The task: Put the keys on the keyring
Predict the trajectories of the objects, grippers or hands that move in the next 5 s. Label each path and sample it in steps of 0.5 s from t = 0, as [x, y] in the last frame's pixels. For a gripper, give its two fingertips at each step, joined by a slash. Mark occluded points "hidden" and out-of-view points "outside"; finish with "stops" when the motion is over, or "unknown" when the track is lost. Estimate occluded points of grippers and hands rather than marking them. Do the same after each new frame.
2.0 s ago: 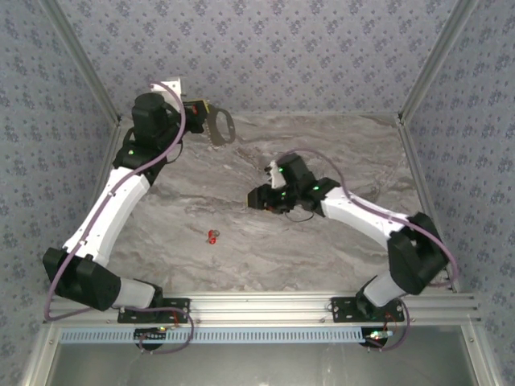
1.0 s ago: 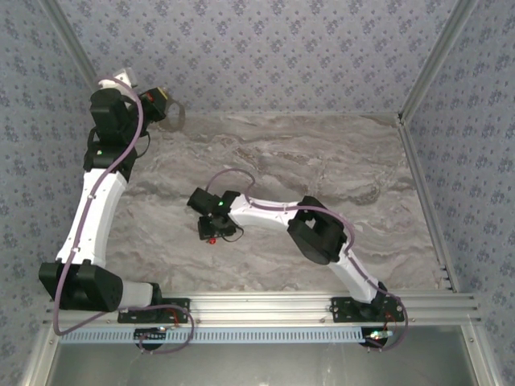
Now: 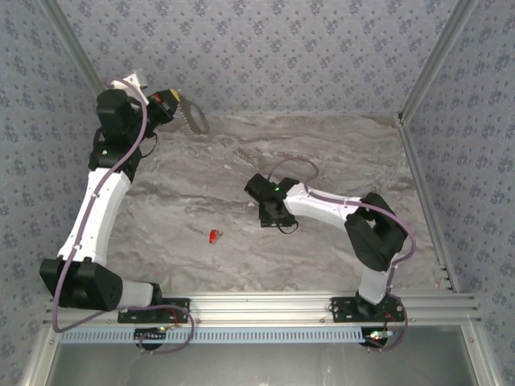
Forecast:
metal holder plate with keyrings: [193, 117] [189, 113] [188, 111] [196, 114] [205, 117] [214, 130] [218, 132] [221, 134] stops
key with red tag: [215, 236] [215, 236] [222, 235] [258, 228] [295, 221] [295, 221] [292, 220] [289, 218] stops
robot's left gripper: [174, 93]/[174, 93] [174, 93]/[174, 93] [170, 90]/[170, 90] [169, 86]/[169, 86] [193, 96]/[193, 96] [203, 108]/[203, 108] [203, 111]/[203, 111] [204, 112]/[204, 112] stops
robot's right gripper: [269, 222]/[282, 222] [215, 229]/[234, 224] [211, 236]/[228, 228] [249, 232]/[264, 226] [281, 208]/[299, 209] [294, 219]/[306, 220] [287, 219]/[298, 220] [273, 208]/[283, 210] [274, 202]/[284, 203] [282, 215]/[292, 215] [281, 215]/[288, 215]

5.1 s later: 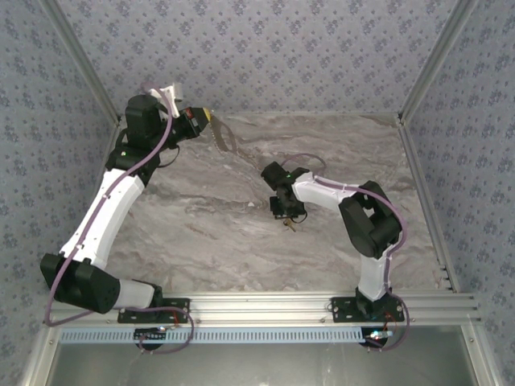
metal holder plate with keyrings: [223, 134] [221, 134] [215, 134] [214, 134] [217, 137] [216, 136] [213, 135] [218, 135] [236, 136] [252, 137] [258, 139]
key with red tag: [287, 218] [287, 218] [287, 218] [287, 218] [287, 218] [287, 218] [287, 218] [291, 190] [296, 144] [290, 122] [281, 118]
robot's left gripper: [207, 113]/[207, 113] [205, 113]/[205, 113] [204, 114]/[204, 114] [203, 114]/[203, 114] [203, 115]/[203, 115] [202, 115]/[202, 115] [202, 115]/[202, 115] [204, 115]/[204, 115] [226, 111]/[226, 111] [247, 108]/[247, 108] [254, 109]/[254, 109]
robot's right gripper: [281, 216]/[288, 216] [284, 219]/[290, 218] [282, 219]/[289, 218] [283, 215]/[289, 214] [284, 214]/[289, 214] [284, 215]/[289, 214] [286, 216]/[288, 215] [290, 198]/[291, 198] [298, 136]/[298, 136] [297, 108]/[297, 109] [281, 106]/[282, 106]

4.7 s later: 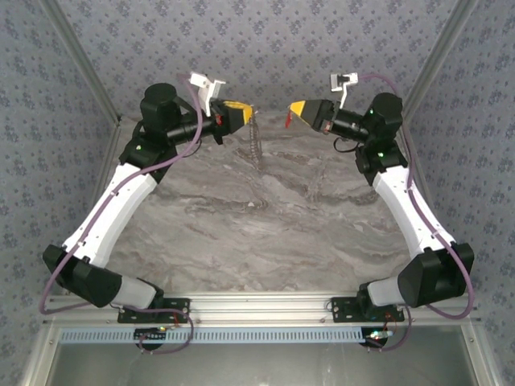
key with red tag: [288, 117] [276, 119] [266, 120] [262, 121] [263, 122] [264, 121] stops
robot's left gripper: [250, 110]/[250, 110] [255, 109]/[255, 109] [256, 113]/[256, 113] [255, 115]/[255, 115] [256, 116]/[256, 116] [256, 117]/[256, 117] [257, 116]/[257, 116] [256, 105]/[256, 105] [256, 99]/[256, 99] stops
robot's right gripper: [292, 107]/[292, 107] [277, 108]/[277, 108] [267, 111]/[268, 111] [265, 110]/[266, 110] [260, 109]/[260, 109] [263, 110]/[263, 109] [267, 112]/[267, 112] [273, 111]/[275, 112] [282, 85]/[281, 87] [263, 94]/[263, 96] [261, 99]/[261, 99]

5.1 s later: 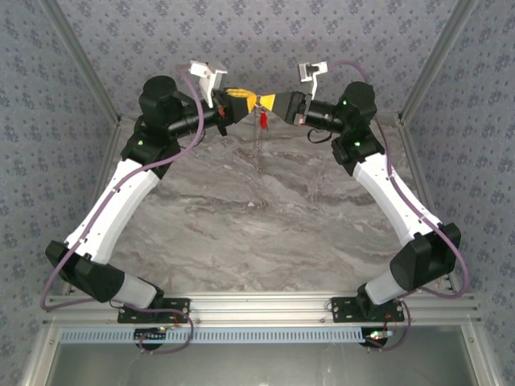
metal holder plate with keyrings: [257, 130] [273, 135] [269, 148] [264, 155] [259, 152] [260, 147] [266, 138] [272, 128] [270, 124] [266, 122] [262, 124]
key with red tag: [264, 118] [276, 127] [270, 135] [267, 140] [266, 138] [266, 133] [268, 126] [269, 117] [268, 113] [269, 109] [269, 115]
robot's left gripper: [254, 97]/[254, 97] [241, 98]/[251, 110] [249, 111]/[256, 122] [253, 114]/[258, 124] [260, 120]/[262, 126] [263, 119]/[263, 122] [265, 117]/[265, 117] [266, 111]/[266, 111] [265, 103]/[265, 103] stops
robot's right gripper: [262, 100]/[263, 100] [278, 110]/[279, 110] [271, 124]/[272, 124] [267, 125]/[267, 124] [264, 123]/[265, 123] [265, 116]/[265, 116] [267, 113]/[269, 111] [288, 98]/[292, 97] [270, 110]/[274, 109] [267, 117]/[273, 116] [265, 123]/[266, 123]

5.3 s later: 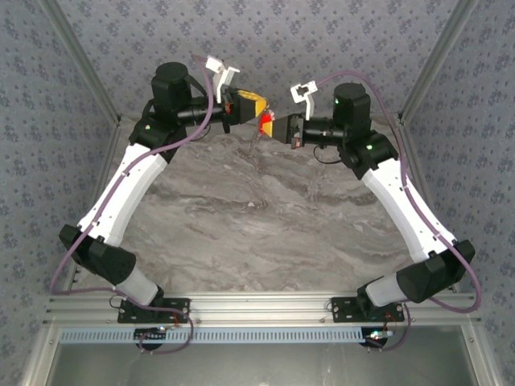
metal holder plate with keyrings: [259, 127] [275, 127] [270, 128] [258, 128] [265, 127] [270, 128] [266, 129] [267, 131] [254, 154] [257, 156] [258, 156]
key with red tag: [266, 121] [276, 110] [270, 114] [270, 113] [271, 113] [272, 113] [273, 114] [280, 121] [275, 142] [268, 144] [263, 144]
robot's left gripper: [264, 102]/[264, 102] [265, 99]/[265, 99] [265, 95]/[265, 95] [265, 94]/[265, 94] [265, 94]/[265, 94] [265, 95]/[265, 95] [263, 95]/[263, 95] [247, 95]/[254, 105] [246, 110]/[252, 120] [249, 118]/[253, 128] [253, 121]/[255, 128]
robot's right gripper: [264, 128]/[264, 128] [284, 113]/[287, 113] [284, 88]/[286, 89] [271, 92]/[272, 93] [268, 93]/[269, 93] [267, 96]/[268, 96] [268, 96]/[268, 96] [281, 102]/[281, 102] [271, 125]/[271, 125] [265, 131]/[265, 130] [259, 129]/[260, 128]

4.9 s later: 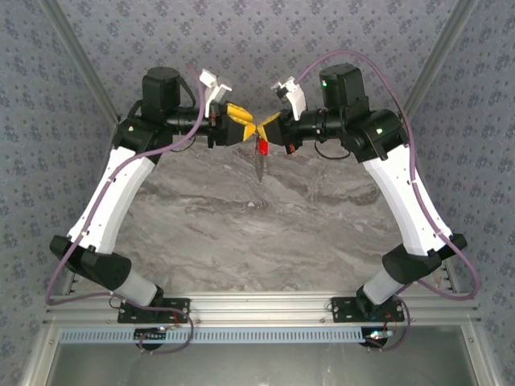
metal holder plate with keyrings: [260, 157] [251, 155] [268, 150] [267, 140] [267, 129] [262, 125] [266, 130] [271, 131] [273, 128] [266, 128] [257, 129]
key with red tag: [263, 145] [264, 140] [268, 135] [270, 127] [271, 120] [270, 117] [269, 119] [270, 119] [270, 117] stops
robot's left gripper: [252, 120]/[255, 128] [258, 124]/[259, 127] [262, 120]/[262, 120] [268, 111]/[268, 111] [267, 104]/[267, 104] [266, 100]/[266, 100] [265, 101]/[265, 101] [263, 100]/[263, 100] [262, 97]/[262, 97] stops
robot's right gripper: [260, 130]/[260, 129] [261, 124]/[261, 124] [265, 119]/[265, 118] [283, 107]/[292, 103] [274, 111]/[283, 108] [270, 112]/[271, 112] [260, 121]/[262, 120] [293, 95]/[295, 95] [270, 89]/[272, 89] [267, 91]/[268, 91] [263, 95]/[263, 96]

